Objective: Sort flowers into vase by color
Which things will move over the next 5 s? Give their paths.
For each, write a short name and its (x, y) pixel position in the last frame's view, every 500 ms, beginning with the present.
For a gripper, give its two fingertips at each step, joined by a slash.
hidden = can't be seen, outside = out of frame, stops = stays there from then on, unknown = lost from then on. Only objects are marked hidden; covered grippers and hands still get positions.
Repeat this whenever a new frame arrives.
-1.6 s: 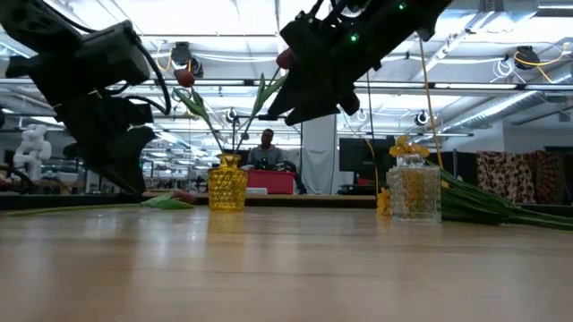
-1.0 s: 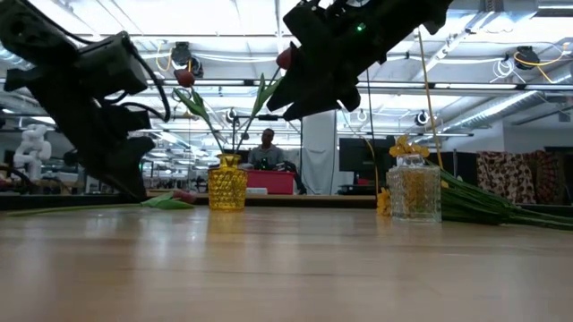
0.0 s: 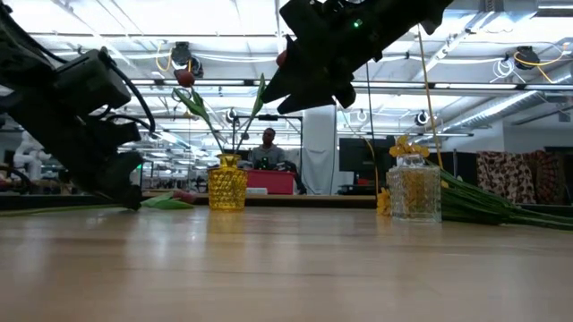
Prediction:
long-stemmed red tulip: (118, 203) (123, 186) (129, 168) (123, 101) (119, 24) (148, 5) (165, 6) (165, 8) (162, 6) (159, 4) (251, 17)
robot's left gripper: (134, 204)/(139, 205) (134, 209)/(134, 209) (107, 172)/(107, 172) (118, 69)/(118, 69) outside outside outside outside outside (162, 9)/outside (149, 58)/(143, 53)
robot's right gripper: (262, 99)/(277, 110) (262, 98)/(277, 110) (262, 95)/(276, 107) (261, 110)/(275, 119) (184, 36)/(200, 63) outside/(209, 15) outside outside outside outside (250, 14)/(251, 15)

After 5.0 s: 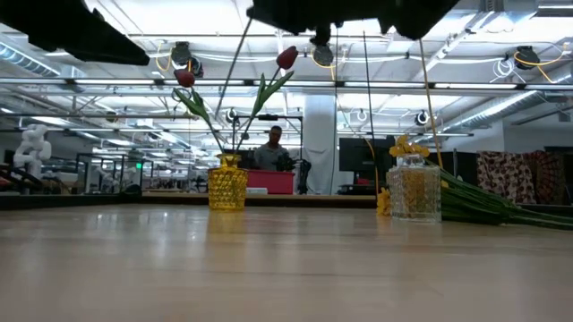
long-stemmed red tulip: (251, 17) (254, 36) (256, 55) (256, 54) (245, 54) (239, 64) (237, 74) (235, 78) (225, 81) (206, 87) (202, 88)
robot's right gripper: (250, 14)/(251, 15) (252, 49)/(253, 49) (254, 63)/(254, 63) (252, 56)/(252, 56) (240, 51)/(241, 51) (235, 70)/(236, 70) (232, 79)/(233, 80) (231, 80)/(234, 80) (223, 77)/(226, 78) (226, 90)/(236, 93) (234, 92)/(247, 95)

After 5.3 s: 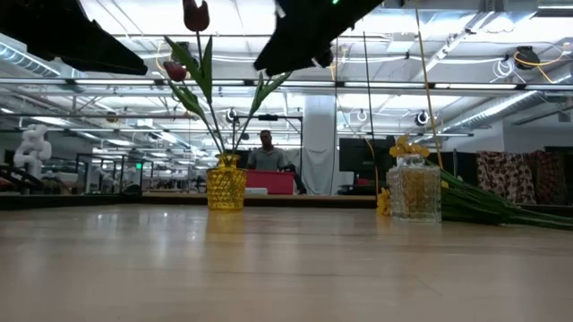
bunch of yellow flowers: (467, 191) (467, 191) (467, 191) (467, 191) (468, 190) (465, 180) (451, 123) (389, 36) (313, 3) hidden hidden
robot's left gripper: (147, 68)/(142, 62) (149, 59)/(144, 49) (161, 74)/(159, 67) (176, 94)/(176, 89) (177, 95)/(177, 90) (176, 95)/(177, 90) (177, 95)/(177, 90) (185, 75)/(185, 64) outside outside outside
robot's right gripper: (254, 67)/(264, 73) (351, 84)/(356, 91) (468, 132)/(474, 127) (481, 183)/(494, 174) (479, 202)/(494, 191) (487, 195)/(487, 195) (481, 121)/(481, 121) outside outside outside outside

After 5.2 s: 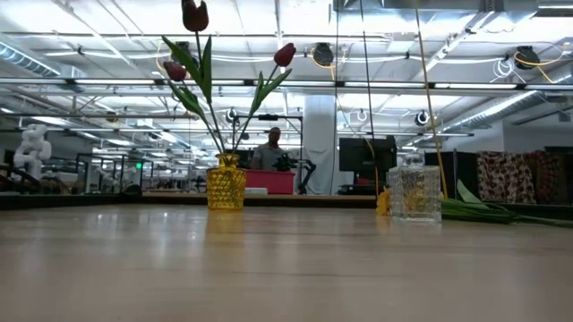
long-stemmed red tulip: (202, 88) (202, 88) (202, 88) (202, 88) (209, 88) (215, 89) (220, 89) stops
bunch of yellow flowers: hidden hidden (403, 3) (382, 3) (384, 20) (385, 38) (386, 46) (383, 49) (381, 66) (381, 72) (383, 80)
robot's left gripper: outside outside outside outside outside (368, 40)/(369, 39) (382, 35)/(383, 34) (377, 43)/(378, 42) (375, 62)/(377, 61) (375, 62)/(377, 61) (369, 68)/(379, 58)
robot's right gripper: outside outside outside outside (488, 93)/(491, 95) (530, 138)/(529, 133) (549, 134)/(546, 130) (539, 129)/(537, 126) stops

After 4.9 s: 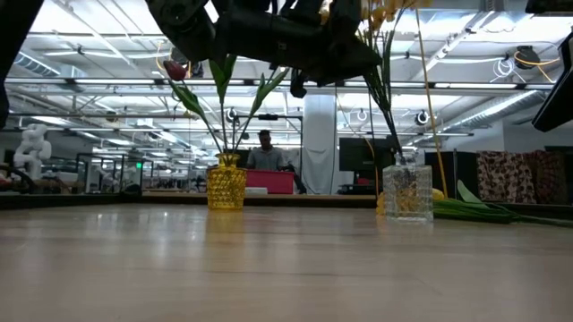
bunch of yellow flowers: (381, 76) (394, 95) (387, 100) (383, 100) stops
robot's left gripper: (370, 66)/(379, 58) (362, 97)/(379, 86) (328, 153)/(346, 151) (350, 165)/(371, 167) (347, 195)/(371, 205) (328, 181)/(354, 190) (364, 188)/(374, 190) (390, 176)/(391, 177) (384, 191)/(385, 191) (382, 187)/(383, 187) (374, 209)/(375, 210)
robot's right gripper: (538, 128)/(536, 126) (538, 128)/(536, 126) (535, 126)/(537, 122) (507, 125)/(511, 121) (504, 122)/(507, 118) (512, 120)/(514, 117) (503, 115)/(505, 113) stops

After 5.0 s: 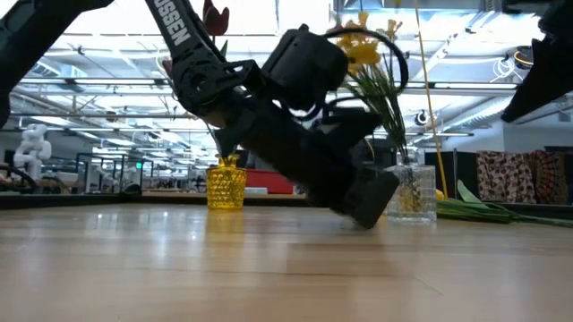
bunch of yellow flowers: (458, 209) (458, 209) (458, 209) (458, 209) (457, 208) (457, 204) (457, 170) (455, 125) (443, 38) hidden hidden
robot's left gripper: (374, 209)/(375, 210) (366, 229)/(367, 230) (324, 91)/(324, 91) (319, 68)/(319, 68) (322, 67)/(323, 67) (323, 67)/(323, 67) (324, 65)/(325, 65) (325, 64)/(325, 63) (332, 54)/(333, 54) outside outside
robot's right gripper: (503, 119)/(506, 117) (513, 189)/(517, 183) (485, 180)/(499, 175) (469, 204)/(485, 200) (469, 222)/(478, 219) (476, 219)/(477, 219) (471, 180)/(471, 180) (459, 131)/(459, 131) (436, 42)/(436, 43) outside outside

